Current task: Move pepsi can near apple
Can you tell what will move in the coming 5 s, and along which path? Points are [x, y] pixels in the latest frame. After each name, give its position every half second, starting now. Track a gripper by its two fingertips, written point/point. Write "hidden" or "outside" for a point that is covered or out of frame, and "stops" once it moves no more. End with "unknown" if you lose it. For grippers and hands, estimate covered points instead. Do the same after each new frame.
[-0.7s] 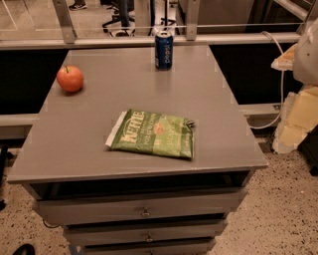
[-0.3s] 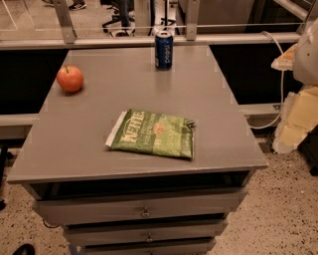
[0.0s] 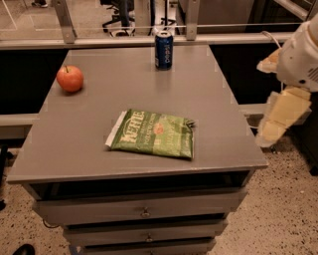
blue pepsi can: [164, 50] [164, 50] [164, 50] [164, 50] [164, 50] [164, 50] [164, 50] [164, 50] [165, 49] [163, 44] [137, 43]
robot gripper with yellow fingers: [263, 143]/[258, 67] [215, 116]/[224, 57] [193, 101]/[209, 50] [185, 92]/[204, 46] [176, 84]/[200, 42] [164, 73]/[185, 39] [152, 63]/[171, 37] [146, 54]/[161, 37] [154, 49]/[160, 41] [152, 43]/[157, 36] [126, 43]/[132, 33]

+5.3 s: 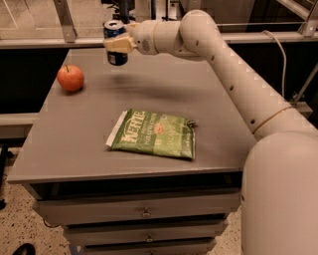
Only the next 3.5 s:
blue pepsi can: [116, 43] [102, 54] [95, 60] [93, 65] [93, 67] [94, 69] stops
robot gripper with yellow fingers: [105, 44]/[112, 33] [90, 55]/[97, 43] [84, 62]/[90, 49] [82, 66]/[88, 53] [82, 69]/[88, 55] [81, 74]/[90, 54] [86, 78]/[103, 47] [92, 79]/[113, 44]

